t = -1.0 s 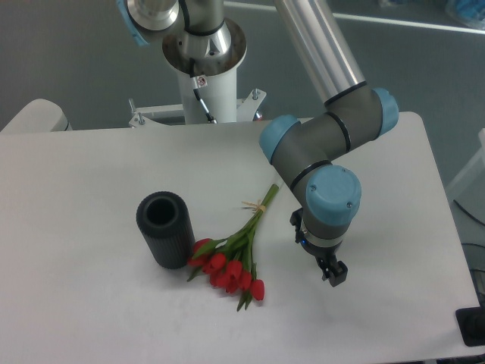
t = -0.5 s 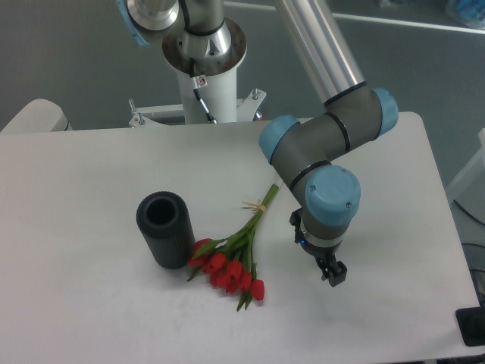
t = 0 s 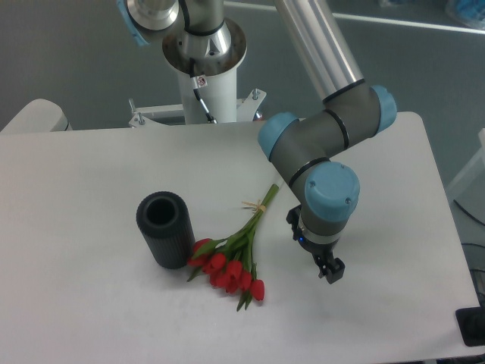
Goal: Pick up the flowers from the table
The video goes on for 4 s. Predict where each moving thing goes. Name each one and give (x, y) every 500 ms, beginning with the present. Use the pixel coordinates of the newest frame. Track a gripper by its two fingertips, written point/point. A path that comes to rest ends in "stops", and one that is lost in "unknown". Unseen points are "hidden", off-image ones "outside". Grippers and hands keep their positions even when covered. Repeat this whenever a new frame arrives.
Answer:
bouquet of red tulips: (234, 254) (234, 254) (234, 254) (234, 254) (234, 254) (234, 255) (257, 268) (276, 292) (278, 304)
gripper: (323, 274)/(299, 239) (306, 245)/(281, 212) (283, 235)/(253, 210) (267, 236)/(236, 214) (256, 231)/(240, 221) (253, 228)/(252, 228) (277, 242)/(276, 242) (294, 261)/(293, 261) (301, 274)/(300, 273)

